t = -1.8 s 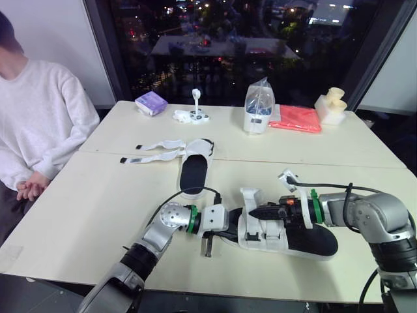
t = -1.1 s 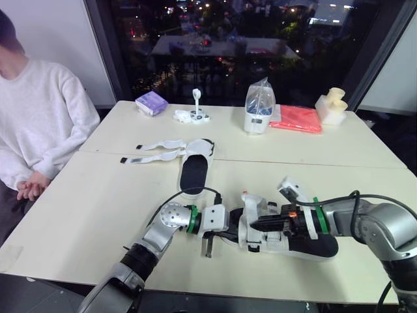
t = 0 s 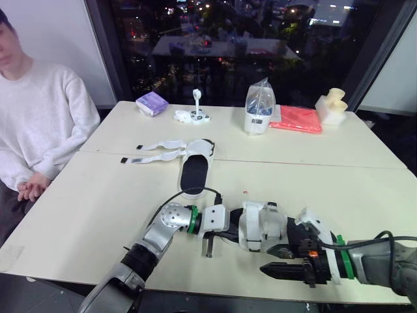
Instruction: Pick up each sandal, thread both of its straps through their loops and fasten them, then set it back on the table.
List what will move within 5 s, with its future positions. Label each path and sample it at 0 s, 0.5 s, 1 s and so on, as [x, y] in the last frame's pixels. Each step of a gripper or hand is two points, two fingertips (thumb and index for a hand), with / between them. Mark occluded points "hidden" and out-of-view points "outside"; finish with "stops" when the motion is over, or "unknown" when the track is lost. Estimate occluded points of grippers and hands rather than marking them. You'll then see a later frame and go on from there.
right gripper: [259, 269]/[267, 251] [251, 263]/[259, 245] [255, 263]/[264, 246] [246, 261]/[255, 245] [244, 255]/[249, 248] [252, 283]/[255, 277] [259, 299]/[259, 293] [253, 221]/[258, 230] [255, 211]/[259, 219] [252, 202]/[257, 208] [250, 194]/[254, 198]

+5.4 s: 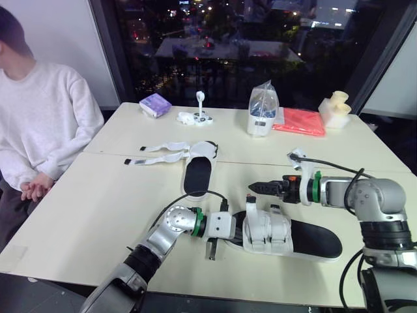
white sandal with black insole: [283, 236] [283, 236] [283, 236] [283, 236] [282, 237] [281, 237] [282, 237] [278, 234] [271, 229] [264, 224] [271, 214]
white sandal with black insole: [197, 169] [197, 169] [197, 169] [197, 169] [197, 169] [197, 170] [197, 170] [195, 171] [188, 167] [182, 164] [182, 164]
left gripper: [252, 237]/[252, 241] [252, 237]/[252, 241] [251, 237]/[251, 241] [251, 237]/[251, 241] [251, 237]/[251, 242] [251, 238]/[251, 243] [251, 239]/[251, 243] [248, 235]/[248, 239] [229, 221]/[229, 224] [214, 208]/[213, 210] [214, 199]/[213, 201]
right gripper: [248, 186]/[253, 189] [243, 196]/[250, 199] [245, 195]/[249, 198] [247, 190]/[249, 192] [250, 196]/[254, 194] [253, 206]/[259, 198] [273, 190]/[283, 175] [304, 195]/[302, 220] [276, 201]/[278, 221] [250, 208]/[256, 221] [251, 201]/[255, 206]
hand on the left: [30, 183]/[35, 198] [29, 184]/[34, 198] [29, 184]/[34, 198] [29, 184]/[34, 198] [28, 185]/[33, 199] [27, 186]/[32, 200] [29, 186]/[33, 200] [26, 188]/[14, 207] outside outside outside
hand on the right: [23, 187]/[22, 200] [22, 188]/[20, 200] [22, 188]/[20, 200] [22, 188]/[20, 200] [21, 189]/[20, 201] [21, 190]/[19, 202] [22, 190]/[20, 202] [14, 192]/[22, 206] [8, 193]/[11, 206] [3, 194]/[2, 206] [2, 194]/[1, 206]

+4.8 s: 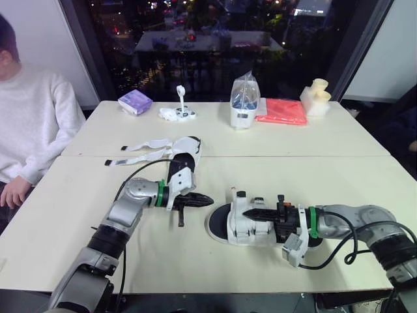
white sandal with black insole: [263, 224] [296, 181] [309, 170] [311, 174] [314, 174] [316, 174] [316, 174] [318, 175] [319, 175] [317, 175] [312, 173]
white sandal with black insole: [182, 164] [182, 164] [180, 164] [182, 164] [185, 163] [188, 162] [192, 161] [213, 179] [226, 216] [223, 227] [219, 225]
left gripper: [214, 201]/[212, 203] [214, 196]/[213, 198] [213, 196]/[212, 199] [212, 192]/[211, 195] [195, 155]/[197, 169] [192, 140]/[194, 155] [199, 143]/[199, 151] [220, 160]/[218, 163] [239, 202]/[236, 204] [225, 205]/[222, 214] [194, 181]/[189, 205]
right gripper: [242, 213]/[249, 220] [281, 160]/[281, 164] [300, 146]/[296, 150] [310, 158]/[302, 167] [278, 185]/[286, 175] [260, 197]/[278, 177] [258, 196]/[278, 178] [266, 195]/[286, 177] [278, 190]/[299, 173] [279, 196]/[296, 179] [278, 205]/[288, 190]
hand on the left: outside outside [16, 126]/[27, 124] [16, 126]/[29, 126] [16, 123]/[30, 125] [16, 121]/[30, 123] [17, 119]/[29, 121] [14, 117]/[23, 122] [7, 114]/[12, 126] [7, 113]/[13, 124] outside
hand on the right: [3, 194]/[2, 206] [2, 194]/[2, 207] [4, 196]/[3, 208] [9, 194]/[9, 207] [14, 190]/[14, 204] [11, 184]/[13, 195] [5, 176]/[8, 185] [1, 141]/[0, 152] [3, 112]/[0, 125] [3, 113]/[0, 126] [1, 118]/[0, 133]

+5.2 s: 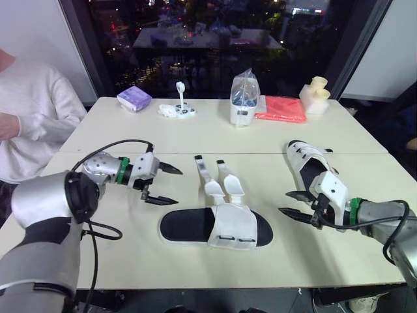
left gripper: [183, 173]/[179, 202] [182, 183]/[186, 196] [175, 155]/[189, 170] [188, 143]/[191, 152] [194, 151]/[188, 154] [202, 171]/[194, 173] [217, 171]/[209, 175] [218, 167]/[216, 170] [223, 143]/[222, 146] [217, 169]/[212, 183] [210, 194]/[203, 219]
right gripper: [278, 209]/[285, 194] [258, 224]/[261, 230] [242, 237]/[243, 242] [241, 237]/[243, 242] [242, 237]/[243, 242] [243, 237]/[244, 242] [244, 237]/[246, 242] [244, 237]/[246, 242] [244, 237]/[246, 242] [243, 236]/[244, 240] [242, 234]/[243, 239]

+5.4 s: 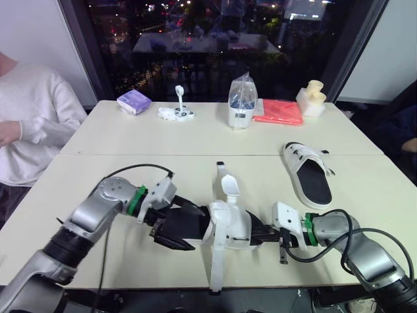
left gripper: [205, 215]/[195, 248] [208, 249]/[205, 280] [223, 262]/[223, 276] [227, 231]/[226, 233] [228, 204]/[226, 206] [228, 202]/[226, 204] [228, 204]/[226, 206] [228, 210]/[226, 211] [228, 220]/[226, 222] [226, 237]/[224, 242] [218, 238]/[214, 259]
hand on the right: [0, 125]/[0, 140] [0, 121]/[0, 137] [2, 119]/[0, 134] [4, 117]/[0, 131] [2, 118]/[0, 134] [1, 120]/[0, 136] [1, 121]/[0, 135] [1, 122]/[0, 136] [1, 123]/[0, 137] [2, 127]/[0, 139] [4, 130]/[4, 139]

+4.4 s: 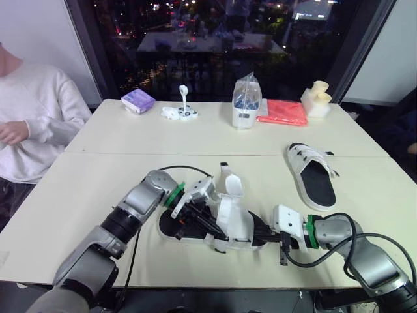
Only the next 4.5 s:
white sandal with black insole: [216, 224] [216, 224] [216, 224] [220, 221] [218, 222] [217, 224] [216, 223] [218, 215] [222, 206] [222, 206]
left gripper: [229, 238]/[227, 240] [219, 238]/[215, 255] [213, 241]/[207, 274] [219, 239]/[225, 273] [220, 262]/[215, 268] [209, 261]/[206, 265] [216, 248]/[213, 251] [235, 219]/[231, 222] [238, 197]/[237, 204] [236, 182]/[241, 194]
hand on the right: [1, 126]/[0, 138] [4, 129]/[3, 139] [6, 131]/[7, 139] [10, 132]/[10, 142] [28, 140]/[25, 150] [37, 148]/[39, 157] [41, 155]/[48, 163] [40, 156]/[47, 164] [24, 122]/[29, 120] [1, 68]/[3, 57]

